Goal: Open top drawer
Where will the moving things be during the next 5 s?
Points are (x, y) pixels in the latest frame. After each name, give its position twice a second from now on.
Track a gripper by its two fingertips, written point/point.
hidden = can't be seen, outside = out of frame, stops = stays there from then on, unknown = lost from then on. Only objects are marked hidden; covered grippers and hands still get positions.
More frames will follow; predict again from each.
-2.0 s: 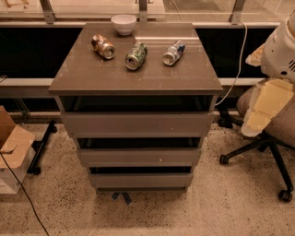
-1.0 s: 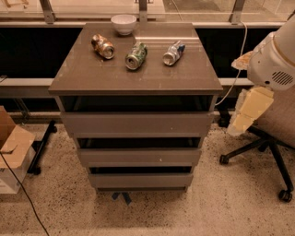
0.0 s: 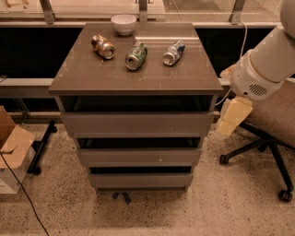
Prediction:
robot gripper: (221, 75)/(219, 137) (208, 87)/(205, 143) (197, 92)/(194, 146) (197, 93)/(193, 146) (196, 95)/(190, 146) (195, 97)/(187, 146) (193, 100)/(184, 146) (188, 101)/(180, 145) (184, 103)/(176, 143) (180, 106)/(172, 142) (179, 110)/(171, 139)

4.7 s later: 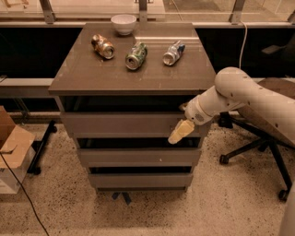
grey top drawer: (137, 117) (137, 120) (136, 125) (136, 125) (137, 125) (137, 124) (137, 123) (137, 123) (137, 123) (137, 126) (136, 128)
robot gripper: (179, 107)/(171, 142) (178, 114)/(172, 138) (175, 126)/(175, 136) (174, 126)/(175, 136) (174, 124)/(173, 136) (173, 122)/(172, 138) (178, 112)/(172, 146) (181, 114)/(175, 150) (183, 115)/(177, 154) (182, 124)/(179, 151) (181, 132)/(181, 145)

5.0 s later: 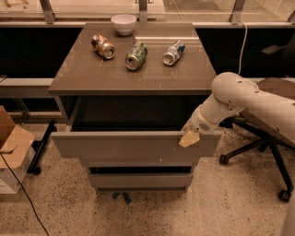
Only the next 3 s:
grey top drawer: (136, 128) (136, 132) (136, 133) (136, 135) (136, 135) (136, 136) (136, 138)
robot gripper: (181, 132)/(181, 145) (183, 139)/(183, 153) (188, 133)/(184, 160) (193, 129)/(185, 168) (191, 129)/(185, 168) (193, 136)/(191, 174) (195, 144)/(197, 180)

